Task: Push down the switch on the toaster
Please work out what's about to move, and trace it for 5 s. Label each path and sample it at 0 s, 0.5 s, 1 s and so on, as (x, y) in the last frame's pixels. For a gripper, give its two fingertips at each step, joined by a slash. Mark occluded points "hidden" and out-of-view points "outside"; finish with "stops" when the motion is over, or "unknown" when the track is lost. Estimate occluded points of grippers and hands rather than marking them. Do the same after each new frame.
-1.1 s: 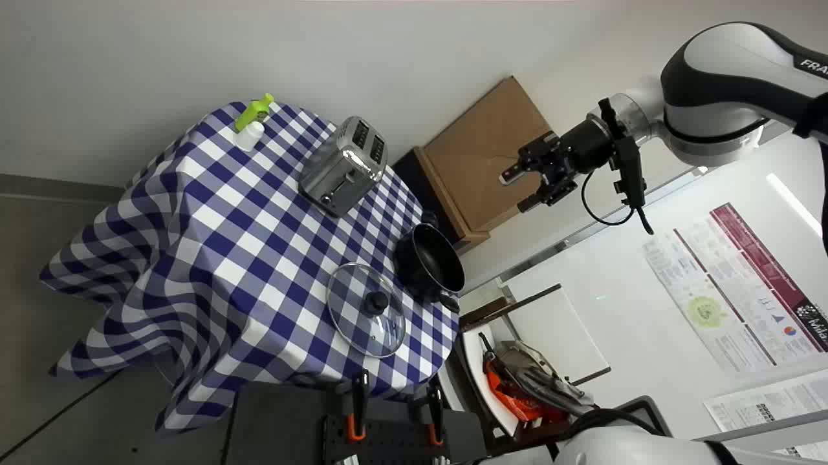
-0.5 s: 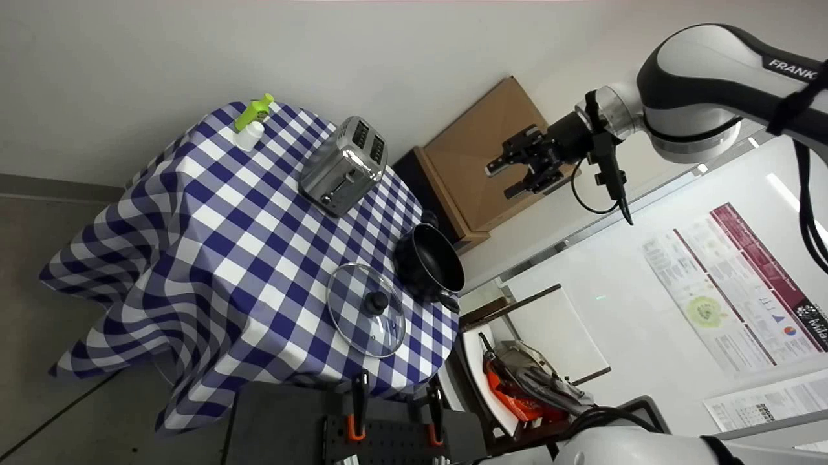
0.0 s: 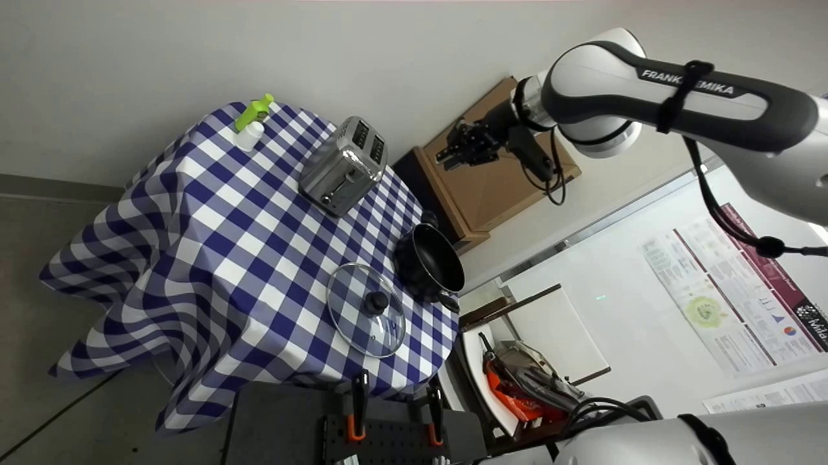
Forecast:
toaster lever switch: (351, 176) (351, 176) (351, 176) (350, 176) (345, 182) (335, 192) stops
gripper: (446, 167)/(437, 161) (391, 163)/(391, 162) (371, 168)/(370, 167) (358, 174)/(357, 174) (347, 181)/(346, 181) (340, 196)/(340, 196) (340, 196)/(339, 196) (344, 202)/(344, 202) (413, 221)/(412, 221) (459, 237)/(450, 229) (490, 242)/(469, 221)

